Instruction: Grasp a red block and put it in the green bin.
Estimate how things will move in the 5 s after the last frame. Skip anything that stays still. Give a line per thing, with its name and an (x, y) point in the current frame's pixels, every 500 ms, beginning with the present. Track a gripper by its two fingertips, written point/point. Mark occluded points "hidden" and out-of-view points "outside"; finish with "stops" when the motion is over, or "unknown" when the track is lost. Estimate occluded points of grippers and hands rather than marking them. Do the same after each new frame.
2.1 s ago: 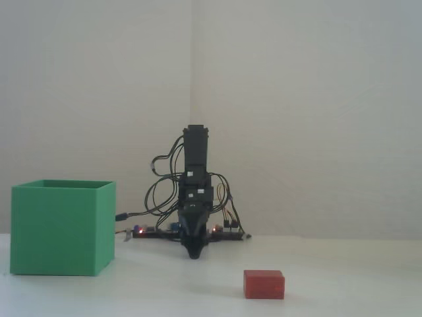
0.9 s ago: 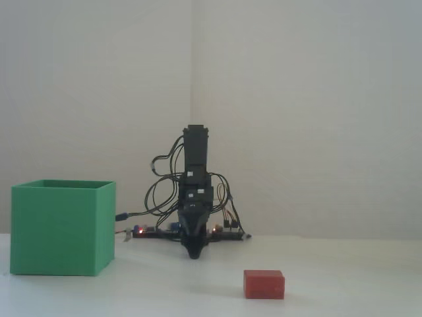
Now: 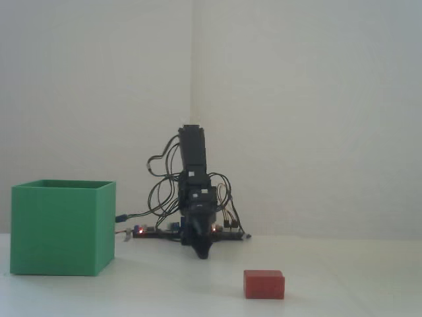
black robot gripper: (202, 256)/(204, 258) (198, 211)/(200, 198) (194, 166)/(196, 139) (212, 182)/(216, 157) (243, 234)/(264, 220) (239, 234)/(261, 224) (225, 239)/(248, 230) (257, 244)/(286, 233) (250, 251)/(275, 246) (234, 251)/(254, 248) (230, 255)/(246, 252)

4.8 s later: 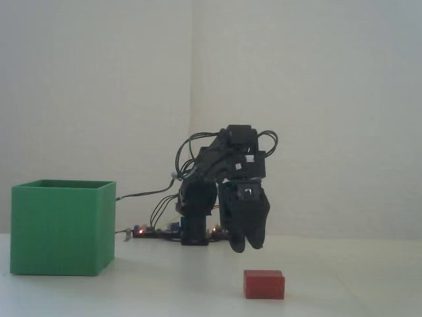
red block: (264, 285) (264, 285) (264, 285) (264, 285) (264, 285) (266, 285) (270, 284) (275, 283) (277, 283) stops
black robot gripper: (239, 251)/(258, 248) (216, 261)/(229, 259) (237, 272)/(253, 272) (241, 273)/(258, 273) (227, 277)/(238, 276) (229, 283)/(241, 282) (233, 286)/(248, 285) (241, 284)/(261, 280) (254, 276)/(279, 270) (267, 267)/(296, 260) (270, 266)/(300, 258)

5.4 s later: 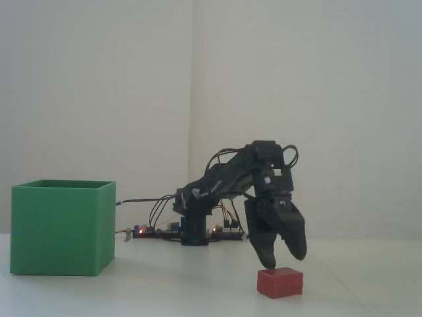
red block: (280, 283) (280, 283) (277, 282) (238, 228) (164, 148) (105, 143) (58, 138) (57, 135) (58, 133) hidden hidden
black robot gripper: (270, 267)/(300, 258) (263, 278)/(294, 272) (262, 283)/(287, 281) (231, 230)/(240, 225) (166, 151)/(159, 138) (115, 146)/(97, 132) (74, 141)/(47, 128) (71, 139)/(46, 125) (69, 136)/(47, 121) (71, 133)/(58, 111) (109, 120)/(100, 96)

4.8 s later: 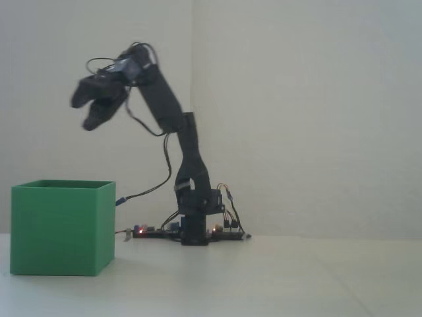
black robot gripper: (86, 128)/(74, 106) (143, 109)/(140, 81) (165, 128)/(163, 117) (176, 167)/(175, 165) (179, 214)/(178, 215) (183, 239)/(182, 241) (186, 253)/(185, 255) (188, 256)/(187, 258) (189, 256)/(189, 258) stops

